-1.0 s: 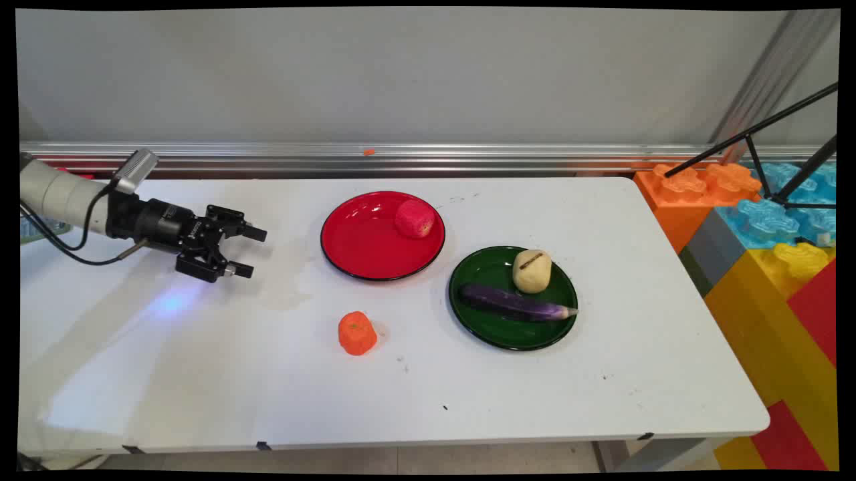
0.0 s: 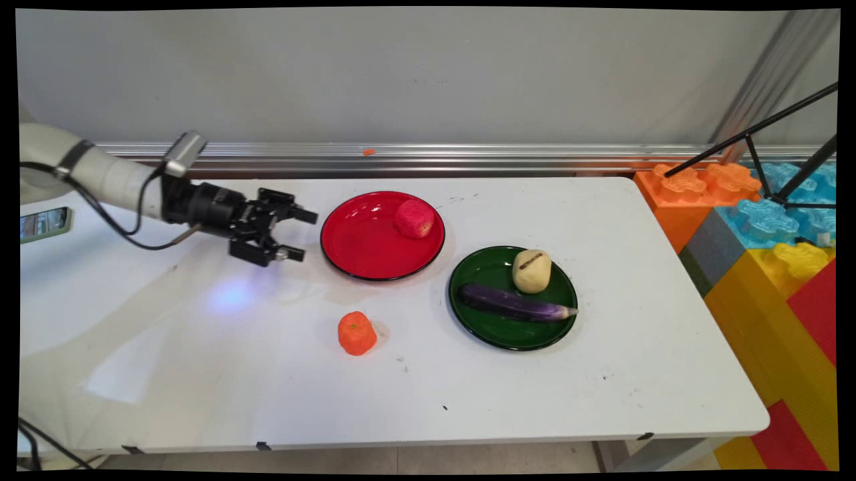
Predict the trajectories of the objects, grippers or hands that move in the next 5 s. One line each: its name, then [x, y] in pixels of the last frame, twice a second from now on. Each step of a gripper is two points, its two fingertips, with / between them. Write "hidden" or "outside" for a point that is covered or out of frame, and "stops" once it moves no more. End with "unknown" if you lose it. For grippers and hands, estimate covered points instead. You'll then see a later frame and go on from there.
black robot gripper: [316, 219]/[304, 257] [360, 214]/[350, 252] [399, 216]/[391, 256] [427, 228]/[417, 270] [452, 242]/[440, 285] [467, 260]/[451, 304] [477, 269]/[461, 314] [487, 267]/[470, 315] [494, 267]/[476, 314] [498, 270]/[479, 317] [496, 275]/[476, 322]

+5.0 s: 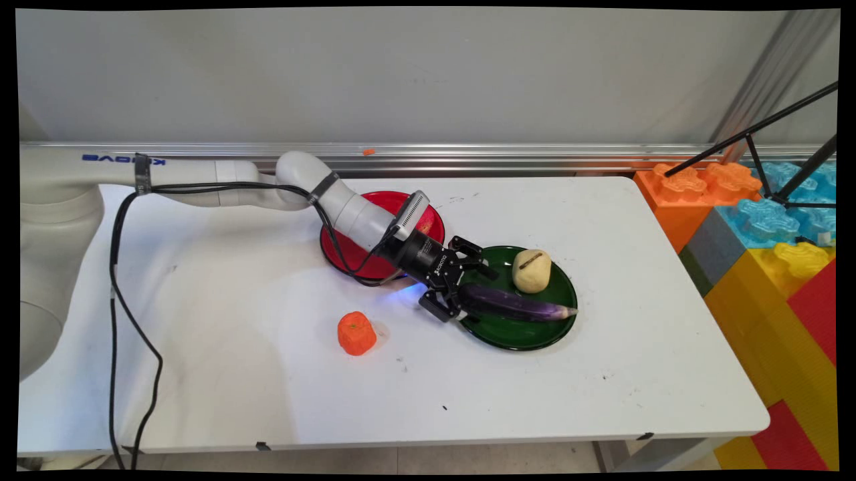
purple eggplant: [515, 303] [515, 303] [515, 303] [515, 305] [514, 299] [513, 294] [503, 294] [454, 316] [407, 339] [386, 347] [370, 354]
black robot gripper: [496, 275]/[476, 322] [496, 277]/[476, 323] [496, 277]/[476, 323] [499, 289]/[486, 310] [497, 284]/[485, 304] [494, 278]/[483, 298] [482, 276]/[471, 297] [434, 293]/[421, 315] [392, 315]/[375, 336] [371, 324]/[352, 344] [357, 330]/[336, 350]

